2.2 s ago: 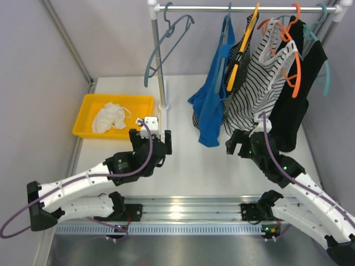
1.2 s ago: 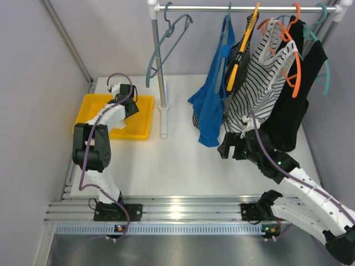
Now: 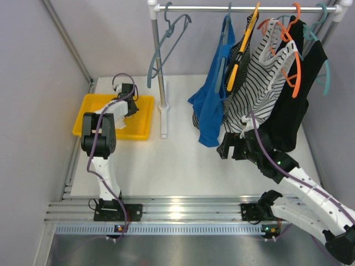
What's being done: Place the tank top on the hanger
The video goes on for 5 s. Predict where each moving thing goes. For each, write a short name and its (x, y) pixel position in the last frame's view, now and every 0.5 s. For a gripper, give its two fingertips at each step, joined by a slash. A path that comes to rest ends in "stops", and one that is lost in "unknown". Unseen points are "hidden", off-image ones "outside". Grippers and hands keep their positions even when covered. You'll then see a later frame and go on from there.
white tank top: (110, 117) (118, 115) (121, 113) (124, 116) (130, 121) (136, 119) (133, 124) (140, 127) (155, 141) (166, 157) (171, 163)
robot's left gripper: (130, 113)/(130, 113) (119, 88)/(119, 88) (104, 68)/(104, 68) (97, 55)/(97, 55) (103, 64)/(103, 64) (107, 67)/(107, 67) (111, 67)/(111, 67) (119, 73)/(119, 73) (147, 103)/(147, 103) (201, 157)/(201, 157) (202, 162)/(212, 163)
robot's right gripper: (218, 148)/(236, 147) (217, 148)/(235, 147) (217, 144)/(234, 144) (214, 144)/(231, 143) (178, 151)/(189, 151) (152, 152)/(163, 151) (126, 142)/(139, 139) (145, 143)/(145, 143) (176, 140)/(179, 140) (209, 161)/(215, 161) (215, 168)/(224, 170)

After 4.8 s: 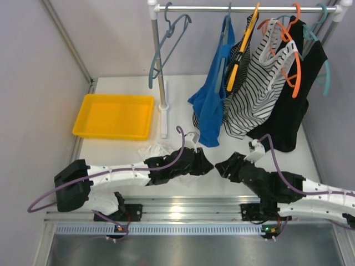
white tank top: (169, 161) (172, 165) (172, 165) (172, 165) (173, 165) (174, 165) (175, 165) (177, 165) (177, 164) (175, 160) (179, 148)
robot's left gripper: (208, 165)/(213, 166) (183, 154)/(193, 154) (150, 136)/(158, 134) (149, 140)/(156, 140) (148, 145)/(154, 145) (148, 147)/(153, 148) (147, 148)/(150, 148) (145, 150)/(148, 150) (148, 153)/(148, 153) (145, 142)/(145, 142) (146, 124)/(146, 124)
robot's right gripper: (216, 164)/(225, 166) (209, 173)/(218, 175) (204, 169)/(210, 169) (203, 171)/(207, 171) (206, 169)/(207, 169) (209, 167)/(209, 167) (210, 166)/(211, 166) (212, 166)/(213, 166) (212, 166)/(212, 166) (212, 157)/(212, 157) (215, 134)/(215, 134)

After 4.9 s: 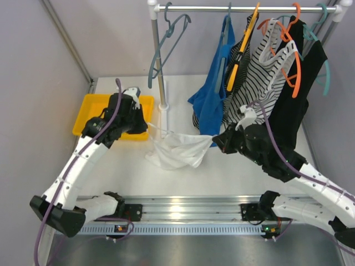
white tank top: (179, 150) (182, 140) (186, 150) (189, 163) stops
robot's left gripper: (146, 126)/(146, 126) (139, 103)/(139, 103) (152, 139)/(152, 139) (162, 166)/(162, 166) (153, 162)/(153, 162) (153, 163)/(153, 163) (155, 163)/(155, 163) (154, 166)/(155, 166) stops
robot's right gripper: (214, 138)/(214, 138) (216, 112)/(216, 112) (211, 145)/(211, 145) (211, 172)/(215, 172) (206, 158)/(217, 156) (179, 85)/(197, 83) (163, 51)/(186, 52) (156, 43)/(180, 45) (147, 58)/(171, 59) (152, 64)/(173, 64) (158, 60)/(176, 60)

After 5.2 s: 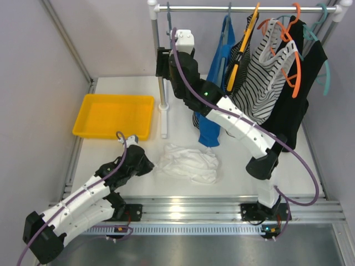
grey-blue plastic hanger: (171, 44) (173, 44) (174, 44) (174, 45) (177, 44) (182, 44) (186, 43) (198, 73) (207, 113) (204, 158) (199, 165)
robot's left gripper: (152, 165)/(153, 165) (152, 165)/(153, 165) (152, 165)/(153, 165) (152, 165)/(152, 165) (152, 165)/(152, 165) (151, 165)/(152, 165) (151, 165)/(151, 165) (152, 163)/(152, 163) (150, 157)/(150, 157) (149, 147)/(149, 147) (151, 145)/(151, 145)
robot's right gripper: (159, 60)/(176, 60) (168, 61)/(179, 60) (168, 63)/(178, 61) (170, 62)/(178, 60) (174, 59)/(176, 59) (178, 54)/(180, 54) (186, 56)/(187, 56) (197, 63)/(199, 62) (222, 133)/(223, 133) (223, 171)/(224, 170) (215, 174)/(216, 174)

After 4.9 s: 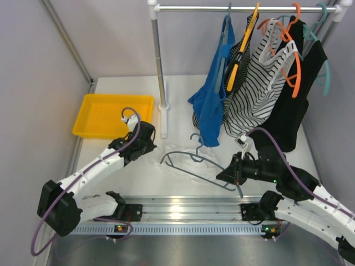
grey-blue plastic hanger: (200, 166) (193, 161) (187, 161) (180, 161) (173, 162) stops
robot's left gripper: (150, 145)/(150, 145) (152, 145)/(152, 145) (155, 147)/(155, 147) (156, 148)/(156, 148) (157, 151)/(160, 151) (162, 149)/(169, 149) (167, 148)/(173, 149) (169, 150)/(171, 150) stops
robot's right gripper: (217, 175)/(217, 175) (209, 171)/(210, 171) (203, 170)/(203, 169) (194, 173)/(195, 173) (187, 173)/(188, 172) (186, 173)/(186, 172) (184, 174)/(185, 173) (184, 173)/(185, 173) (185, 175)/(190, 172) (201, 167)/(209, 165) (217, 177)/(221, 177)

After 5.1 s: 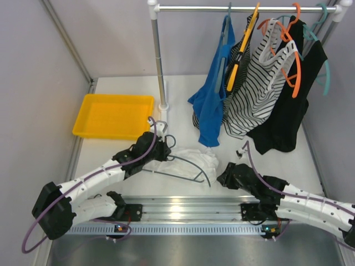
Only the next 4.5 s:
grey-blue plastic hanger: (170, 163) (170, 162) (170, 162) (170, 161) (170, 159) (176, 161) (179, 163) (180, 158) stops
robot's left gripper: (170, 151)/(170, 151) (170, 150)/(170, 150) (169, 150)/(169, 150) (168, 150)/(168, 150) (168, 147)/(168, 147) (175, 149)/(175, 149) (179, 150)/(179, 150) (177, 146)/(177, 146) (176, 143)/(176, 143) (176, 143)/(176, 143)
robot's right gripper: (218, 178)/(222, 179) (216, 178)/(220, 179) (215, 178)/(219, 178) (216, 178)/(216, 178) (211, 177)/(211, 177) (205, 172)/(205, 172) (198, 166)/(198, 166) (192, 161)/(194, 161) (189, 153)/(195, 150) (193, 157)/(200, 152)

